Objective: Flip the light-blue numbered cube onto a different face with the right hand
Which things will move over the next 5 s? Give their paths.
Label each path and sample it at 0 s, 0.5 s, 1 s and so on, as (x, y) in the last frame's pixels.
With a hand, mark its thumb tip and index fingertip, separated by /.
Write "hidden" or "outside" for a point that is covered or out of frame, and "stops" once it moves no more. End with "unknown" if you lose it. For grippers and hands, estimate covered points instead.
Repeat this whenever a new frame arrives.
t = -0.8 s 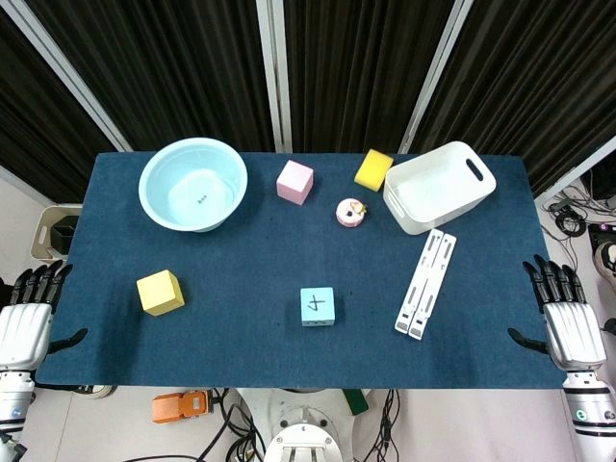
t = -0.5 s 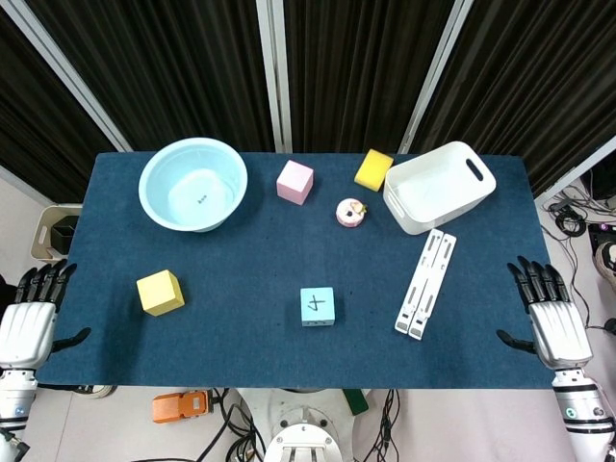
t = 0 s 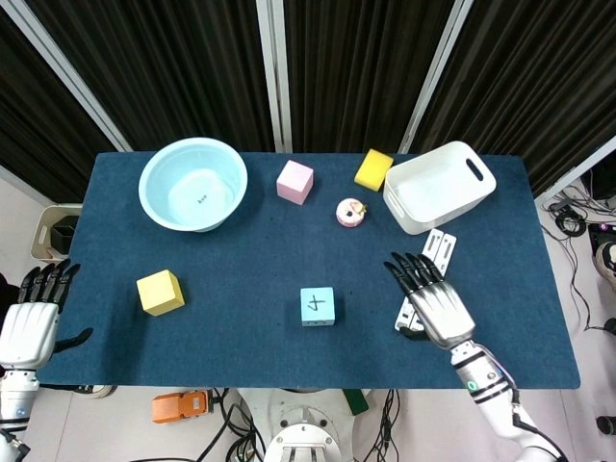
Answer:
light-blue numbered cube: (318, 306) (318, 306) (318, 306) (317, 306) (321, 292) (334, 275) (355, 273) (365, 272) stops
left robot hand: (92, 329)/(79, 265) (86, 334)/(72, 269) (85, 334)/(72, 270) (85, 334)/(71, 270) (90, 333)/(77, 270) (96, 333)/(85, 269) (100, 332)/(90, 269) (102, 330)/(92, 267) stops
right robot hand: (399, 329)/(384, 263) (328, 328)/(304, 266) (311, 323)/(291, 274) (309, 322)/(293, 282) (315, 307)/(306, 274) (329, 288)/(325, 261) (353, 287)/(346, 254) (370, 292)/(360, 245) (388, 290)/(372, 235) (383, 289)/(366, 237) (368, 291)/(354, 243)

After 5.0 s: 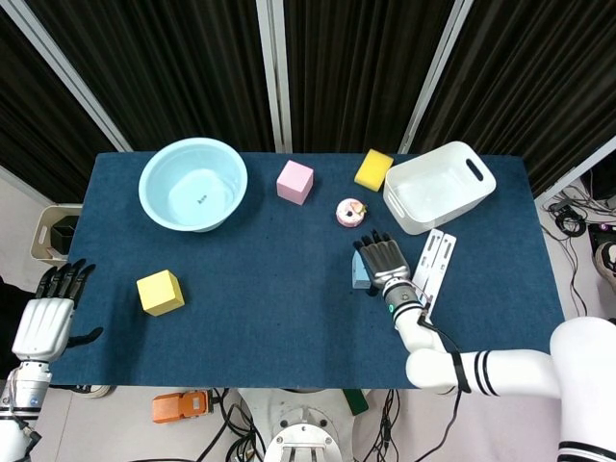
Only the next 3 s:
light-blue numbered cube: (370, 269) (366, 269) (351, 264) (347, 263) (351, 266) (356, 268) (357, 268)
right robot hand: (368, 291)/(354, 243) (361, 285)/(353, 244) (349, 279)/(346, 241) (347, 278)/(348, 241) (351, 282)/(350, 242) (361, 290)/(360, 237) (410, 291)/(408, 233)

